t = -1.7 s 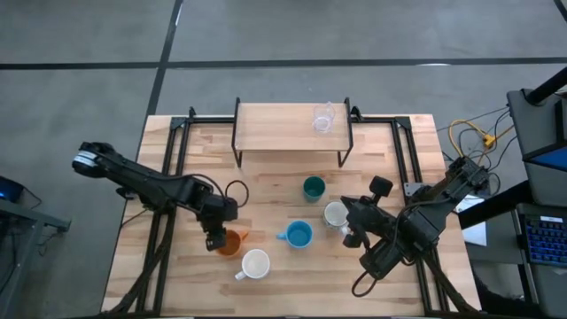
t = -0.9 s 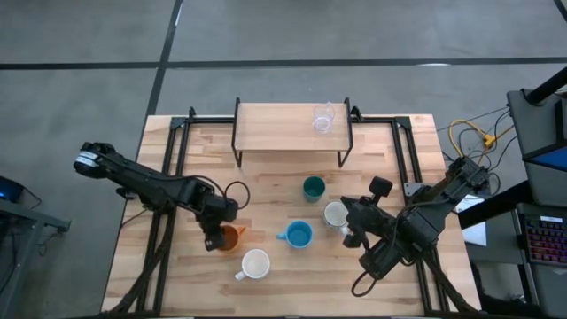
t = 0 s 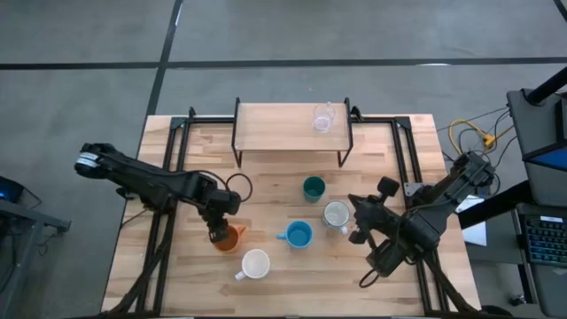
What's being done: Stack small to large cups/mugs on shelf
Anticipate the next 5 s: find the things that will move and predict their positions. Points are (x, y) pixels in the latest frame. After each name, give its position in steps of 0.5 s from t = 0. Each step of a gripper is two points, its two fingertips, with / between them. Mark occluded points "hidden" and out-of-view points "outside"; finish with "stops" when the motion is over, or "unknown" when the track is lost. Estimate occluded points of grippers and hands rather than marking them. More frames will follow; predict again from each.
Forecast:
orange mug: (228, 239) (228, 239) (228, 238) (229, 237) (241, 196) (248, 142) (251, 123) stops
robot's left gripper: (225, 221)/(227, 228) (228, 223)/(229, 230) (229, 225)/(230, 229) (231, 225)/(231, 225) (239, 183)/(239, 183) (240, 129)/(240, 130) (244, 108)/(244, 108) (242, 106)/(242, 106) (246, 110)/(246, 110) stops

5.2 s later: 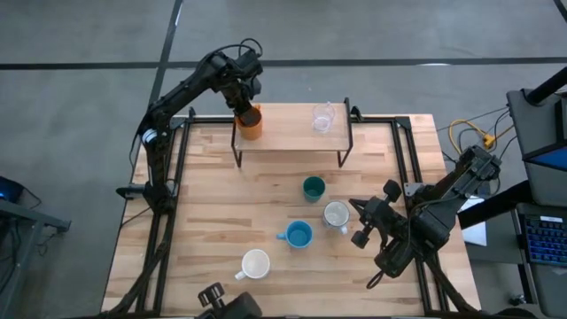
robot's left gripper: (243, 108)/(244, 110) (234, 89)/(235, 91) (216, 84)/(218, 86) (220, 142)/(221, 144) (237, 174)/(238, 176) (236, 206)/(236, 208) (225, 203)/(225, 206) (221, 201)/(221, 203) stops
robot's right gripper: (349, 201)/(349, 201) (349, 201)/(349, 201) (349, 191)/(349, 191) (350, 187)/(350, 187) (357, 196)/(357, 196) (351, 209)/(351, 209) (351, 211)/(351, 211) (364, 212)/(364, 212) (356, 218)/(356, 218) (349, 221)/(349, 221) (328, 243)/(328, 243)

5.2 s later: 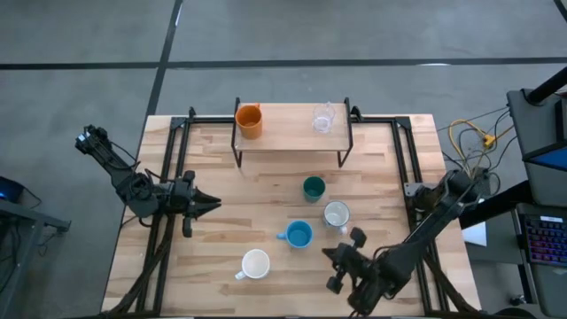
robot's left gripper: (220, 199)/(220, 202) (220, 202)/(220, 204) (219, 203)/(219, 206) (219, 206)/(219, 209) (219, 206)/(219, 209) (219, 207)/(219, 209) (218, 191)/(218, 194) (201, 154)/(203, 156) (207, 160)/(208, 162) (215, 170)/(216, 172) (216, 171)/(217, 174)
robot's right gripper: (322, 250)/(322, 250) (310, 261)/(310, 261) (298, 259)/(298, 259) (292, 258)/(292, 258) (296, 248)/(296, 248) (305, 238)/(306, 238) (287, 247)/(287, 247) (292, 233)/(292, 233) (277, 194)/(277, 194) (308, 160)/(308, 160) (338, 162)/(338, 162)

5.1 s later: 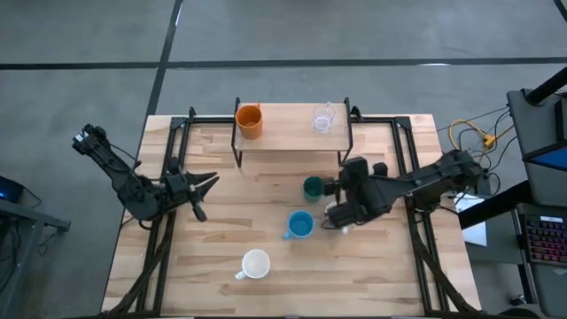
blue mug: (299, 225) (299, 225) (299, 225) (299, 225) (299, 225) (299, 225) (299, 225) (299, 225) (299, 222) (299, 219) (301, 211)
robot's left gripper: (216, 171)/(217, 174) (216, 172)/(217, 175) (204, 163)/(205, 166) (189, 149)/(190, 151) (187, 147)/(188, 149) (188, 148)/(188, 150) (188, 148)/(188, 150) (188, 148)/(188, 150) (188, 148)/(188, 150) (188, 148)/(189, 150) (191, 152)/(192, 154)
robot's right gripper: (342, 163)/(342, 163) (337, 185)/(337, 185) (342, 198)/(342, 198) (341, 254)/(341, 254) (306, 246)/(306, 246) (302, 237)/(302, 237) (305, 239)/(304, 233) (302, 242)/(301, 236) (301, 240)/(300, 234) (301, 233)/(301, 232) (298, 228)/(298, 228)

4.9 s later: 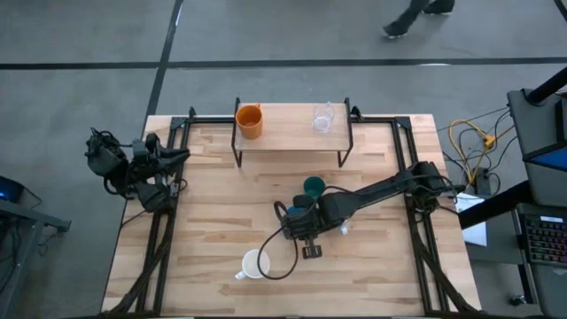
blue mug: (299, 217) (305, 189) hidden hidden hidden (291, 127) (294, 119) (294, 118) (293, 119) (291, 115) (289, 111)
robot's right gripper: (298, 231)/(298, 231) (305, 208)/(305, 207) (307, 170)/(307, 170) (296, 149)/(296, 149) (290, 148)/(290, 148) (291, 137)/(291, 137) (296, 126)/(296, 126) (296, 125)/(296, 125) (294, 124)/(294, 122) (291, 123)/(291, 119) (293, 106)/(292, 98)

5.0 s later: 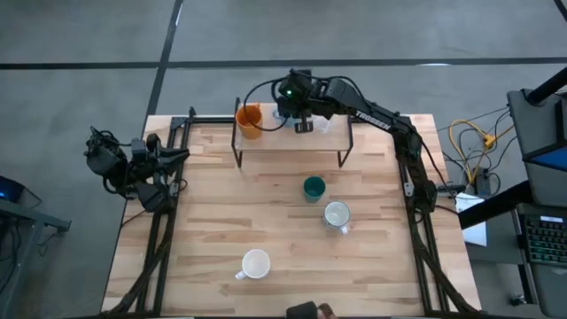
robot's left gripper: (191, 152)/(192, 154) (191, 153)/(192, 155) (193, 161)/(193, 164) (193, 162)/(193, 164) (193, 162)/(193, 164) (197, 175)/(196, 177) (207, 206)/(205, 208) (227, 222)/(226, 224) (235, 246)/(235, 247) (221, 247)/(222, 249) (215, 257)/(216, 258)
robot's right gripper: (293, 106)/(292, 98) (287, 109)/(287, 100) (303, 141)/(306, 133) (296, 156)/(301, 153) (300, 179)/(305, 176) (306, 222)/(310, 219) (317, 237)/(320, 232) (333, 233)/(336, 228) (340, 223)/(343, 218) (350, 212)/(353, 207) (351, 210)/(354, 205)

